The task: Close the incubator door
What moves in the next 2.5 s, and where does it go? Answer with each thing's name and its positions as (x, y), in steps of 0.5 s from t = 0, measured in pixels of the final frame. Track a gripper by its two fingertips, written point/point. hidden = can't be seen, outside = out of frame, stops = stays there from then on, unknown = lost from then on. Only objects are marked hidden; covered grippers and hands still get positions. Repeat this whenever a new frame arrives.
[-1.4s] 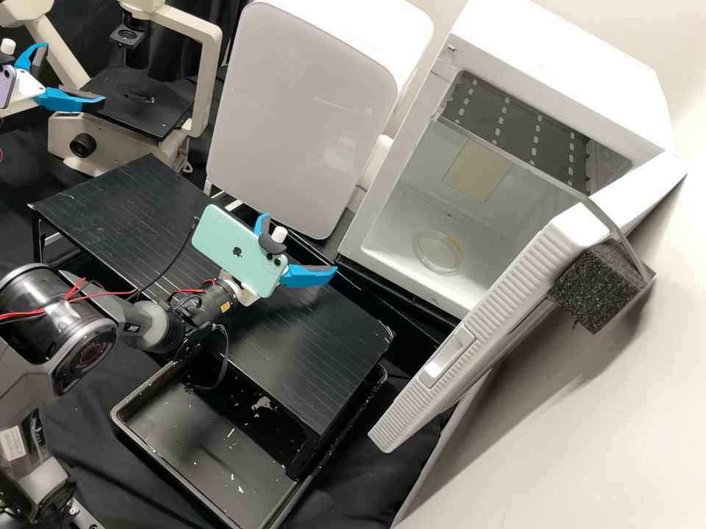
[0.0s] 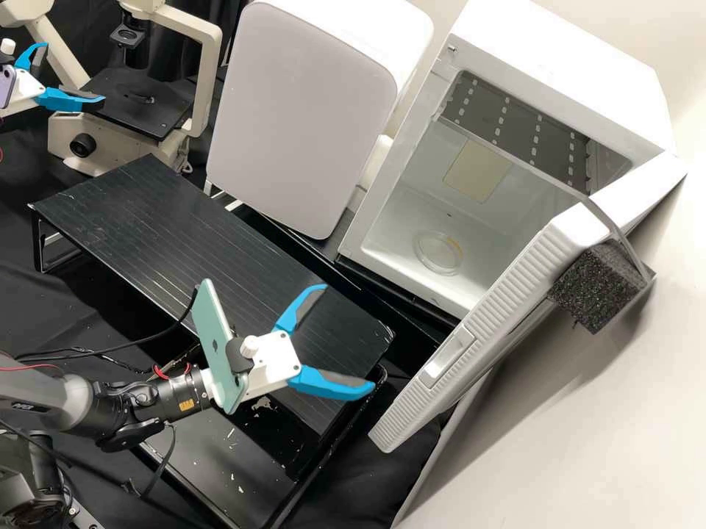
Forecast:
white incubator door: (532, 300) (532, 300) (532, 300) (537, 301) (516, 278) (485, 223)
robot's right gripper: (366, 386)/(317, 285) (380, 438)/(351, 325) (406, 460)/(381, 349) (407, 445)/(380, 331) (388, 415)/(354, 302) (341, 294)/(259, 206)

